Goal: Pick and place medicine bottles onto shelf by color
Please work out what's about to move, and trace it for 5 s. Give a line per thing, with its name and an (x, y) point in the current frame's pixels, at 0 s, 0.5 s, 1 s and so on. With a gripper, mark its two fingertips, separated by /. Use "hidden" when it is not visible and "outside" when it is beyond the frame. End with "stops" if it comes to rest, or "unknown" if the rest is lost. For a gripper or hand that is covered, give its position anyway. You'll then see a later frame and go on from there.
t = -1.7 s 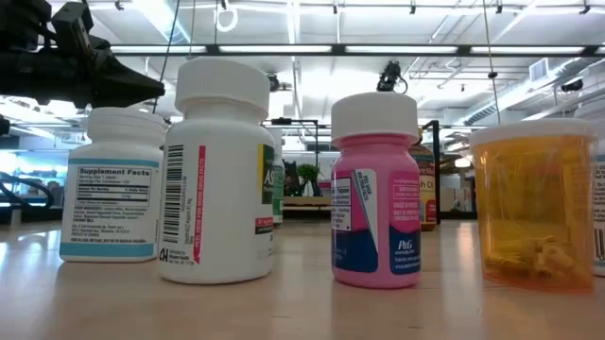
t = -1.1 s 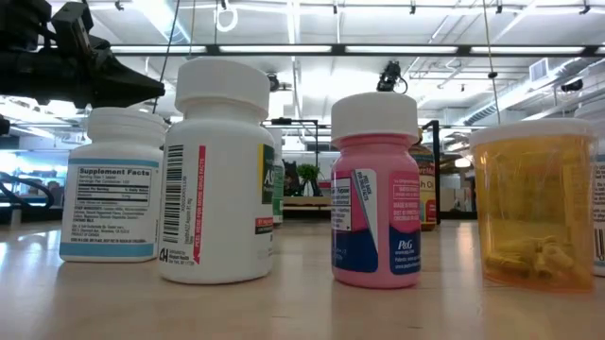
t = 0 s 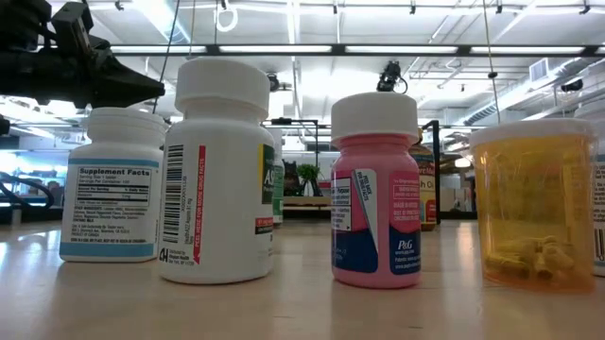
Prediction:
robot's left gripper: (163, 93)/(162, 89) outside outside outside outside outside (236, 30)/(239, 6) (254, 129)/(271, 110) (251, 151)/(268, 142) (252, 170)/(267, 166) (250, 157)/(259, 153)
robot's right gripper: outside outside outside outside outside outside (567, 39)/(563, 51) (541, 64)/(540, 83) (537, 64)/(540, 83) (534, 61)/(542, 81) (529, 61)/(538, 81)

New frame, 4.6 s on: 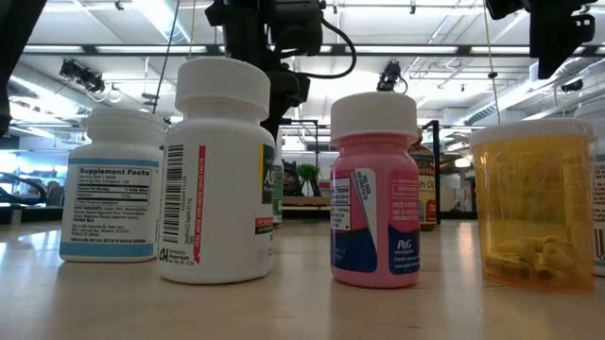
robot's left gripper: (251, 168)/(267, 164) (253, 147)/(262, 142) (262, 115)/(272, 111) (249, 127)/(259, 126) (256, 148)/(264, 148) (253, 154)/(262, 154) (250, 154)/(259, 153) (254, 142)/(262, 141) (252, 151)/(260, 150) (251, 154)/(260, 154) (245, 156)/(257, 155)
robot's right gripper: (534, 61)/(543, 81) (527, 61)/(536, 81) (521, 58)/(532, 79) (505, 53)/(514, 75) (503, 53)/(514, 76) (498, 54)/(511, 76) stops

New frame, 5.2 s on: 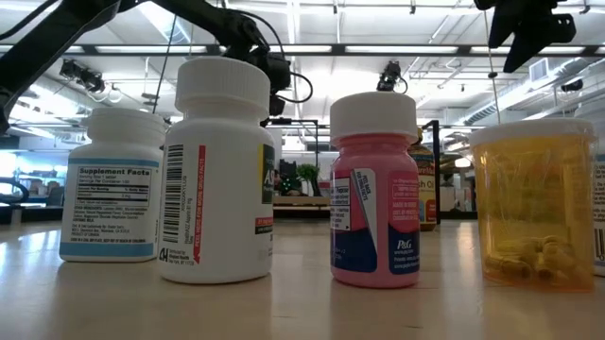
yellow fish oil bottle: (409, 179) (409, 179) (409, 179) (409, 179) (409, 179) (409, 179) (409, 179) hidden (281, 140) (273, 139) (260, 138)
robot's left gripper: (244, 153)/(256, 152) (251, 132)/(264, 128) (275, 99)/(290, 87) (347, 50)/(366, 11) (391, 108)/(417, 93) (395, 140)/(422, 133) (399, 148)/(427, 143) (400, 145)/(418, 141) (308, 117)/(322, 114) (280, 106)/(295, 105) (258, 112)/(274, 109)
robot's right gripper: (491, 51)/(506, 74) (492, 47)/(507, 72) (500, 42)/(515, 70) (539, 21)/(550, 56) outside outside outside outside outside/(597, 11) outside/(593, 16) outside/(593, 21)

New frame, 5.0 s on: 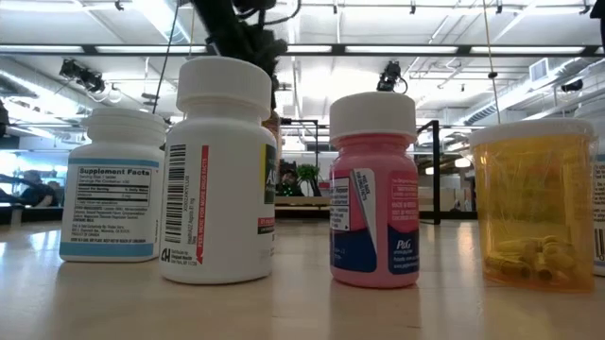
clear bottle with blue cap: hidden hidden hidden hidden hidden hidden hidden hidden hidden (484, 125) (409, 119)
robot's left gripper: (258, 112)/(274, 109) (242, 137)/(258, 136) (240, 138)/(260, 137) (245, 120)/(269, 116) (262, 69)/(280, 49) (239, 35)/outside outside outside outside (237, 12)/outside (260, 35)/(288, 0)
robot's right gripper: outside/(593, 21) outside/(593, 23) outside/(583, 28) outside/(582, 28) outside/(570, 22) outside outside/(585, 75) outside/(602, 143) outside (596, 141)/(544, 147) (401, 96)/(397, 107)

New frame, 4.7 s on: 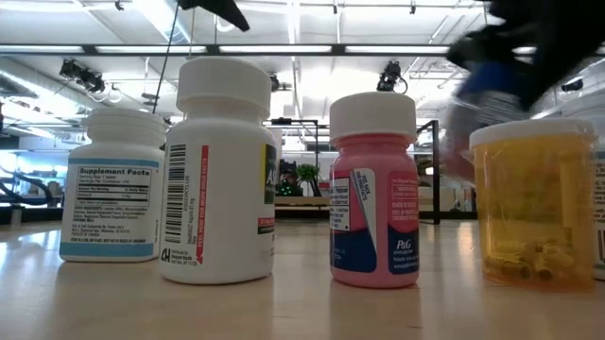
clear bottle with blue cap: (484, 125) (359, 115) hidden (325, 142) (305, 160) (300, 165) (303, 169) (302, 172) (300, 174) (297, 175) (295, 176)
robot's left gripper: (247, 29)/outside (267, 31)/(292, 0) (274, 27)/(294, 7) (267, 37)/(287, 19) (249, 32)/(269, 15) (247, 32)/(267, 15) (247, 32)/(267, 15) (247, 33)/(267, 15) (245, 34)/(265, 18) stops
robot's right gripper: (507, 110)/(474, 119) (366, 99)/(372, 107) (355, 112)/(366, 117) (323, 138)/(334, 142) (303, 158)/(315, 162) (298, 157)/(310, 161) (301, 159)/(312, 163) (300, 165)/(312, 169) (294, 164)/(307, 168) (287, 159)/(301, 165) (283, 156)/(297, 163)

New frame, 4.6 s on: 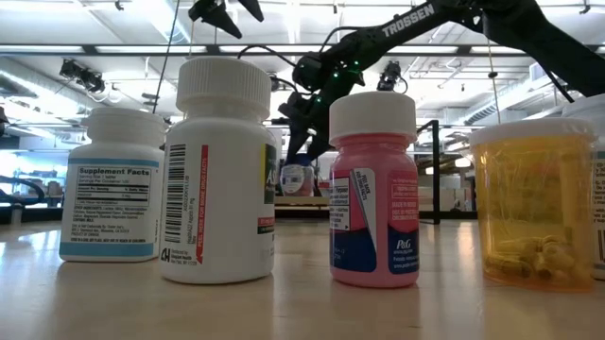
white bottle with light blue label: (116, 186) (116, 186) (116, 186) (116, 186) (116, 186) (116, 186) (116, 186) (119, 186) (135, 187) (172, 177) (273, 133)
robot's left gripper: (242, 37)/(263, 21) (242, 37)/(262, 21) (239, 40)/(259, 24) (237, 36)/(252, 16) (221, 30)/outside (197, 42)/outside (136, 113)/(45, 56) (157, 149)/(62, 100) (165, 187)/(85, 164) (192, 180)/(170, 171) (290, 126)/(289, 121)
robot's right gripper: (287, 159)/(301, 165) (282, 155)/(297, 162) (280, 141)/(294, 147) (294, 124)/(311, 132) (321, 81)/(332, 96) (340, 2)/(347, 28) outside/(354, 7) outside outside outside outside

